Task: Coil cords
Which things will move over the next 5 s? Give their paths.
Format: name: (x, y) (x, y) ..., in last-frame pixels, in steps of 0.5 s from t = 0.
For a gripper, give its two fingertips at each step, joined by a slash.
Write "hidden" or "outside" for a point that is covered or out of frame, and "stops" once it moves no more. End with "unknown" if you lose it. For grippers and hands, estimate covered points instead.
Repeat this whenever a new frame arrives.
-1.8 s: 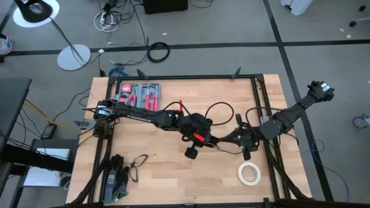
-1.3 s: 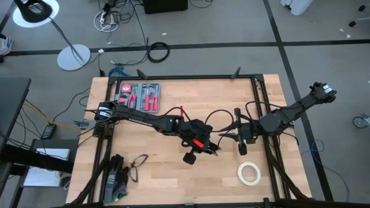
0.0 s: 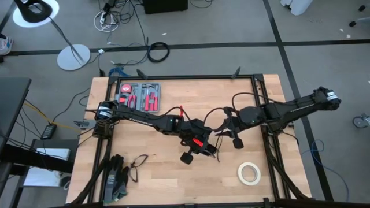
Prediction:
black wire spool: (211, 150) (211, 150) (211, 150) (211, 150) (212, 149) (213, 144) (214, 143) (216, 139) (214, 133) (210, 128) (207, 126)
thin black cord: (220, 144) (221, 143) (223, 142) (224, 143) (223, 148) (224, 148) (224, 148) (228, 148) (230, 145) (226, 145) (215, 144)
robot's left gripper: (208, 156)/(208, 156) (208, 157)/(208, 157) (208, 157)/(208, 157) (209, 156)/(209, 156) (210, 152)/(210, 152) (213, 148)/(213, 148) (213, 146)/(213, 146) (215, 141)/(215, 141) (216, 135)/(216, 135) (209, 127)/(209, 127) (208, 125)/(208, 125)
robot's right gripper: (215, 134)/(215, 131) (217, 134)/(216, 132) (217, 132)/(216, 130) (216, 131)/(216, 131) (212, 135)/(212, 135) (212, 136)/(212, 136) (212, 136)/(212, 136) (215, 137)/(215, 137) (222, 136)/(222, 136) (222, 139)/(221, 138) (218, 141)/(218, 139)

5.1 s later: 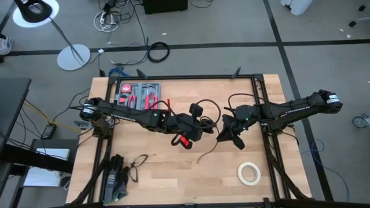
black wire spool: (206, 125) (207, 125) (207, 125) (207, 126) (206, 133) (209, 140) (210, 141) (212, 140) (213, 139) (212, 139) (209, 139)
thin black cord: (213, 144) (214, 136) (215, 129) (218, 120) (213, 123) (211, 126) (210, 128) (209, 129) (208, 129) (208, 129) (214, 124)
robot's left gripper: (207, 125)/(207, 125) (206, 124)/(206, 124) (208, 124)/(208, 124) (207, 126)/(207, 126) (206, 134)/(206, 134) (209, 144)/(209, 144) (215, 144)/(215, 144) (215, 143)/(215, 143) (216, 142)/(216, 142) (216, 141)/(216, 141) (213, 142)/(213, 142)
robot's right gripper: (218, 141)/(217, 139) (218, 142)/(217, 140) (215, 138)/(214, 137) (214, 133)/(214, 132) (216, 131)/(216, 130) (214, 126)/(213, 124) (209, 128)/(209, 124) (202, 128)/(202, 123) (201, 125)/(200, 122) (201, 124)/(200, 124) (209, 133)/(209, 133)

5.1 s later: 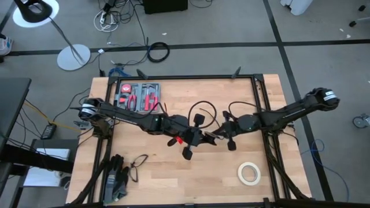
black wire spool: (209, 139) (204, 128) (202, 132) (202, 133) (203, 136) (205, 138) (205, 137) (206, 136) (207, 135) stops
thin black cord: (215, 123) (217, 130) (216, 129) (214, 128) (209, 127) (206, 128) stops
robot's left gripper: (212, 142)/(212, 142) (204, 133)/(204, 133) (200, 137)/(200, 137) (200, 139)/(200, 139) (202, 142)/(202, 142) (202, 143)/(202, 143) (204, 142)/(204, 142) (205, 137)/(205, 137) (206, 137)/(206, 137) (208, 136)/(208, 136) (209, 135)/(209, 135)
robot's right gripper: (212, 133)/(212, 133) (219, 140)/(219, 140) (221, 137)/(221, 137) (217, 133)/(217, 133) (209, 127)/(209, 127) (200, 127)/(200, 127) (199, 131)/(199, 130) (204, 137)/(203, 133) (203, 132)/(202, 129) (200, 131)/(200, 128) (198, 132)/(198, 132)

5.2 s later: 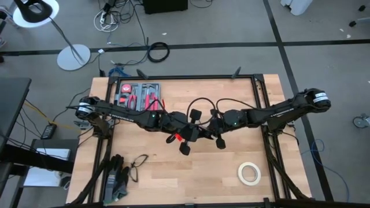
black wire spool: (208, 133) (205, 133) (202, 130) (204, 135) (205, 137) (206, 140) (206, 142) (206, 145) (208, 145) (210, 141) (209, 137)
thin black cord: (205, 128) (209, 131) (213, 133) (213, 131) (215, 131) (215, 134) (215, 136) (216, 138) (217, 139) (215, 142) (210, 146)
robot's left gripper: (208, 135)/(208, 135) (205, 134)/(205, 134) (202, 133)/(202, 133) (203, 139)/(203, 139) (205, 144)/(205, 144) (205, 145)/(205, 145) (205, 147)/(205, 147) (206, 150)/(206, 150) (207, 149)/(207, 149) (210, 144)/(210, 144) (210, 138)/(210, 138)
robot's right gripper: (201, 133)/(201, 133) (210, 138)/(210, 138) (219, 142)/(219, 142) (219, 138)/(218, 138) (212, 134)/(211, 132) (208, 129)/(208, 126) (215, 126)/(215, 124) (213, 126)/(213, 123) (212, 127)/(212, 122) (211, 131)/(211, 131) (217, 143)/(217, 143)

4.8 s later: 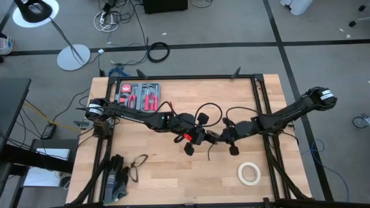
thin black cord: (211, 146) (210, 146) (211, 145) (210, 142) (211, 141) (213, 139) (212, 135) (214, 136) (216, 139) (214, 140) (211, 137)
robot's left gripper: (213, 139)/(213, 139) (204, 138)/(204, 138) (203, 143)/(203, 143) (206, 146)/(206, 146) (207, 145)/(207, 145) (207, 146)/(207, 146) (207, 149)/(207, 149) (207, 146)/(207, 146) stops
robot's right gripper: (215, 140)/(215, 140) (219, 144)/(219, 144) (216, 137)/(216, 137) (209, 131)/(209, 131) (206, 130)/(205, 128) (207, 130)/(207, 126) (207, 127)/(206, 124) (208, 128)/(207, 125) (209, 128)/(209, 128) (205, 132)/(205, 132) (203, 130)/(203, 130)

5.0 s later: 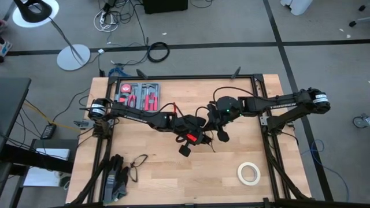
black wire spool: (206, 140) (208, 139) (208, 139) (210, 138) (212, 136) (213, 135) (214, 134) (215, 134) stops
thin black cord: (211, 137) (211, 140) (215, 142) (219, 140) (222, 138) (223, 137) (224, 136) (224, 133) (222, 129) stops
robot's left gripper: (206, 144)/(206, 144) (206, 142)/(206, 142) (206, 140)/(206, 140) (208, 137)/(208, 137) (209, 132)/(209, 132) (211, 131)/(211, 131) (213, 131)/(213, 131) (214, 130)/(214, 130) stops
robot's right gripper: (203, 130)/(203, 130) (202, 130)/(202, 130) (204, 131)/(204, 131) (206, 131)/(206, 131) (208, 128)/(208, 128) (210, 125)/(209, 124) (209, 122)/(208, 121) (213, 128)/(213, 126) (214, 126)/(214, 124) (214, 127)/(214, 125) (213, 129)/(212, 126)

